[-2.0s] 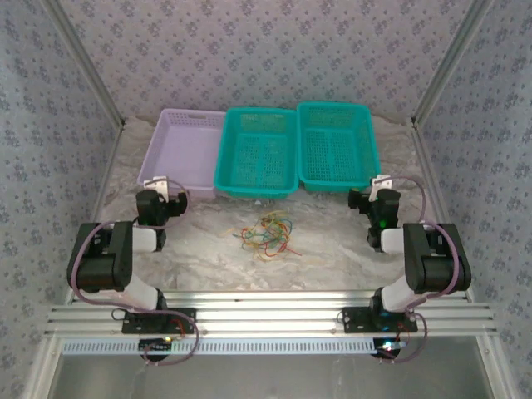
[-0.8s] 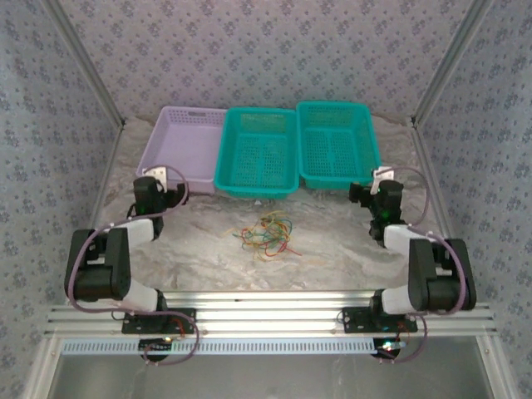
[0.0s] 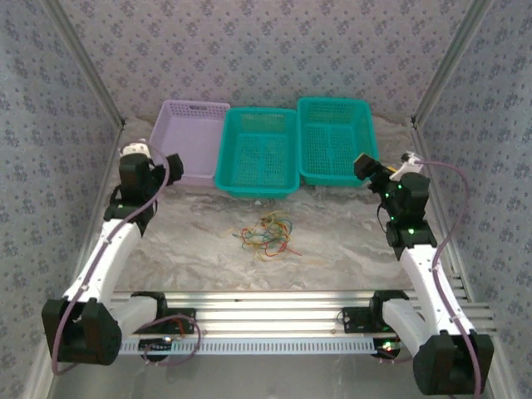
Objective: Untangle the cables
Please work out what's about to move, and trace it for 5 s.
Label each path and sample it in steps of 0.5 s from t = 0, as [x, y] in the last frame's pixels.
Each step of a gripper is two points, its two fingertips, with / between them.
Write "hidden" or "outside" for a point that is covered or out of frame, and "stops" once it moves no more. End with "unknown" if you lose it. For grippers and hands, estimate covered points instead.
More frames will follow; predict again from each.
tangle of multicoloured cables: [268, 235] [268, 235] [268, 235] [268, 235] [268, 235] [268, 235] [267, 236] [267, 237] [267, 231] [267, 224] [268, 220]
thin green cable: [271, 232] [271, 232] [271, 232] [271, 232] [271, 232] [271, 232] [271, 232] [271, 233] [272, 227] [273, 220] [275, 214]
robot's left gripper: [142, 168]/[172, 158] [142, 184]/[171, 171] [154, 189]/[182, 176] [162, 193]/[191, 183] [171, 196]/[200, 190] [172, 196]/[203, 192] [174, 198]/[205, 195] [175, 199]/[206, 197] [178, 199]/[209, 199] [193, 201]/[224, 203] [212, 223]/[240, 224]
robot's right gripper: [363, 156]/[386, 169] [304, 192]/[333, 188] [291, 226]/[319, 216] [288, 235]/[314, 227] [281, 242]/[298, 239] [267, 229]/[283, 228] [267, 223]/[281, 224] [271, 221]/[277, 222] [275, 224]/[275, 224] [276, 211]/[276, 211] [276, 205]/[276, 205]

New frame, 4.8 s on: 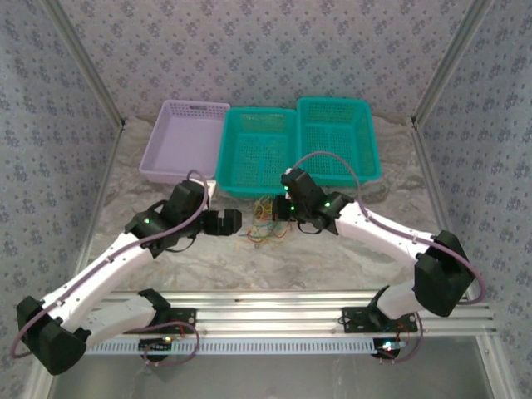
tangle of multicoloured cables: [268, 220] [270, 218] [271, 217] [272, 221] [273, 222] [275, 219] [278, 214] stops
thin green cable: [274, 216] [276, 212] [278, 209] [278, 209] [283, 201] [288, 192] [292, 183] [316, 156] [343, 133] [340, 140] [337, 146]
robot's left gripper: [208, 216]/[237, 217] [218, 229]/[246, 230] [224, 238]/[250, 240] [235, 232]/[252, 234] [235, 240]/[249, 242] [234, 243]/[250, 244] [237, 241]/[256, 243] [215, 222]/[243, 226] [187, 208]/[219, 210] [188, 217]/[220, 218] [191, 222]/[222, 222]
robot's right gripper: [275, 208]/[275, 208] [279, 202]/[279, 202] [279, 200]/[279, 200] [275, 203]/[275, 203] [281, 195]/[281, 195] [284, 189]/[284, 189] [283, 185]/[283, 185] [314, 152]/[314, 152] [346, 125]/[346, 125] [342, 132]/[342, 132] [337, 142]/[337, 143]

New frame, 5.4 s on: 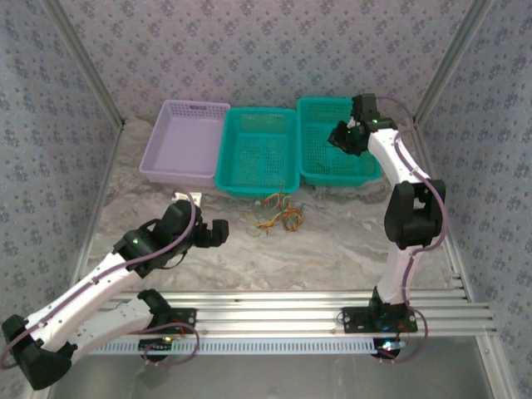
thin green cable: [334, 150] [338, 163] stops
robot's left gripper: [191, 224]/[222, 225] [192, 225]/[223, 226] [192, 225]/[223, 226] [194, 224]/[225, 225] [197, 227]/[227, 228] [197, 227]/[227, 228] [199, 229]/[228, 230] stops
robot's right gripper: [332, 141]/[338, 145] [331, 131]/[345, 140] [329, 123]/[348, 135] [286, 167]/[307, 169] [274, 193]/[293, 191] [272, 194]/[288, 192] [272, 192]/[282, 190] [270, 194]/[282, 192] [285, 199]/[304, 195] [285, 212]/[304, 206] [287, 208]/[295, 205]

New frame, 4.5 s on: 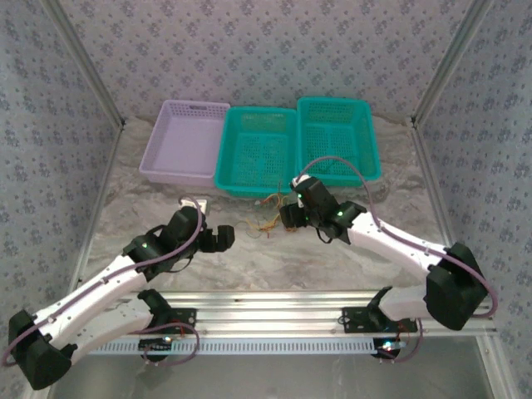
tangle of multicoloured cables: [277, 215] [275, 215] [274, 216] [272, 216] [270, 216] [274, 223] [281, 233] [280, 233] [278, 231] [276, 229] [277, 226]
robot's left gripper: [200, 231]/[229, 231] [201, 231]/[230, 231] [203, 232]/[232, 232] [204, 232]/[233, 232] [204, 230]/[232, 231] [211, 229]/[238, 230] [230, 228]/[254, 228] [231, 239]/[256, 240] [229, 239]/[255, 239] [226, 242]/[252, 242] [231, 245]/[257, 245]
robot's right gripper: [286, 212]/[304, 207] [287, 208]/[295, 205] [285, 206]/[295, 203] [286, 206]/[286, 206] [288, 202]/[289, 202] [284, 194]/[284, 194] [287, 194]/[287, 194] [304, 218]/[324, 215] [299, 221]/[313, 219] [302, 217]/[302, 217] [298, 198]/[298, 198]

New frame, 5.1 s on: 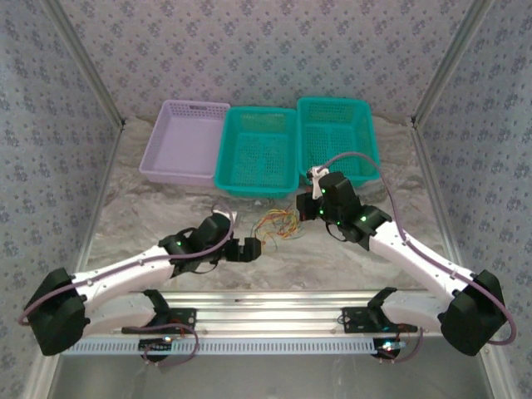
tangle of multicoloured cables: [277, 225] [279, 227] [281, 220] [278, 210] [274, 208] [270, 208] [265, 208] [264, 209] [264, 210] [276, 210] [282, 218]
robot's left gripper: [232, 246]/[258, 247] [227, 250]/[248, 251] [238, 255]/[257, 258] [251, 259]/[270, 266] [256, 250]/[274, 258] [250, 243]/[265, 249] [250, 243]/[264, 249] [252, 243]/[265, 249] [257, 243]/[257, 244] [245, 243]/[245, 243] [232, 244]/[246, 249]
robot's right gripper: [298, 199]/[298, 199] [299, 192]/[299, 192] [298, 182]/[298, 182] [293, 170]/[293, 170] [288, 164]/[288, 164] [285, 163]/[285, 163] [280, 163]/[280, 163] [273, 164]/[273, 164] [273, 166]/[274, 166] [293, 166]/[293, 166] [289, 174]/[290, 174]

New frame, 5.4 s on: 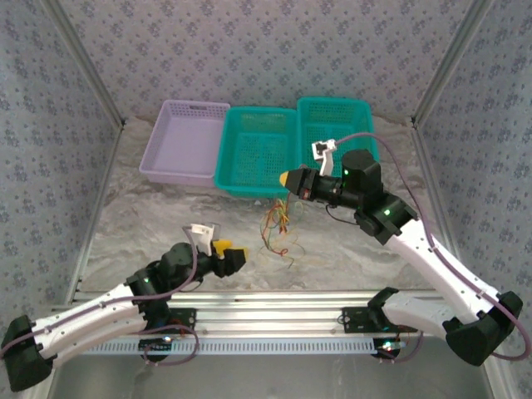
tangle of multicoloured cables: [278, 225] [274, 225] [270, 224] [271, 219] [275, 212] [286, 208] [296, 212] [301, 220] [306, 228] stops
robot's left gripper: [232, 244]/[247, 249] [238, 252]/[253, 258] [243, 254]/[256, 262] [245, 255]/[253, 259] [247, 256]/[248, 256] [233, 250]/[233, 250] [222, 248]/[222, 248] [201, 229]/[202, 229] [182, 212]/[183, 212] [162, 199]/[163, 199] [142, 180]/[143, 180]
robot's right gripper: [281, 179]/[281, 179] [276, 178]/[276, 178] [272, 178]/[272, 178] [270, 179]/[270, 179] [273, 176]/[273, 176] [320, 159]/[320, 159] [327, 180]/[327, 180] [343, 195]/[344, 196] [348, 205]/[349, 205] [355, 207]/[355, 207] [354, 210]/[354, 210]

